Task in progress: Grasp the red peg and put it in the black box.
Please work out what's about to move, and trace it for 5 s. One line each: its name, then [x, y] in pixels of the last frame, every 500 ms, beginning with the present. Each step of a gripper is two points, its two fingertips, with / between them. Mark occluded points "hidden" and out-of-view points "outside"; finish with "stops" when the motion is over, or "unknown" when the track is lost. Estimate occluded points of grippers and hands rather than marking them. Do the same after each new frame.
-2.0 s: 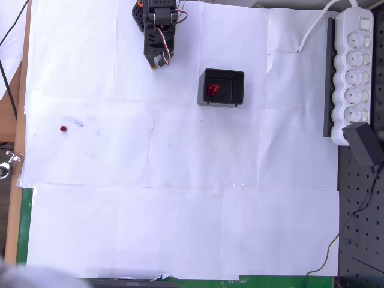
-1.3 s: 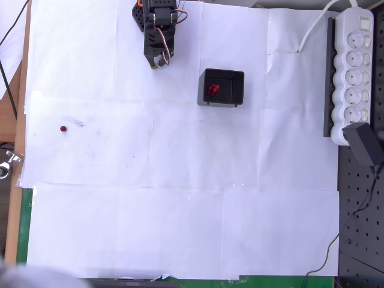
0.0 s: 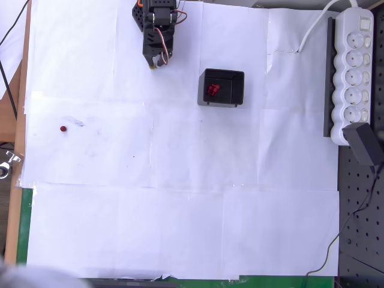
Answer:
black robot gripper: [152, 67]/[157, 67] [137, 70]/[142, 71] [105, 90]/[109, 92] [92, 97]/[100, 104] [76, 103]/[98, 119] [63, 105]/[95, 126] [56, 114]/[89, 134] [51, 119]/[85, 139] [51, 121]/[85, 141] [52, 123]/[87, 142] [54, 124]/[88, 142]

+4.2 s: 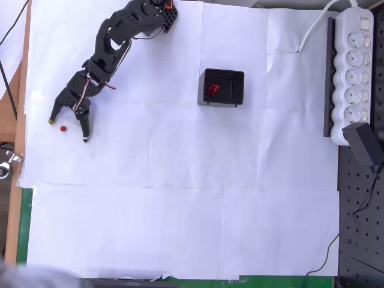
red peg: [63, 128] [63, 128] [63, 128] [63, 128] [67, 131] [68, 131] [68, 131] [69, 130] [71, 128] hidden [228, 84]
black robot gripper: [51, 122]/[85, 141] [53, 124]/[88, 142] [54, 124]/[88, 143] [54, 124]/[83, 142] [60, 130]/[80, 144] [62, 130]/[79, 143] [63, 129]/[75, 139] [65, 128]/[72, 133] [101, 120]/[109, 123] [170, 102]/[179, 103] [223, 82]/[233, 83]

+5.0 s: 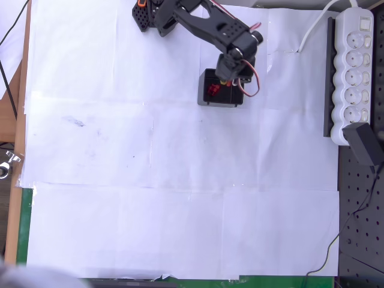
red peg: [228, 83] [227, 85] [220, 92] stops
black robot gripper: [223, 82]/[233, 83] [222, 83]/[232, 85] [216, 84]/[253, 86] [186, 95]/[200, 94] [163, 83]/[169, 82] [153, 81]/[158, 81] [152, 71]/[157, 71] stops

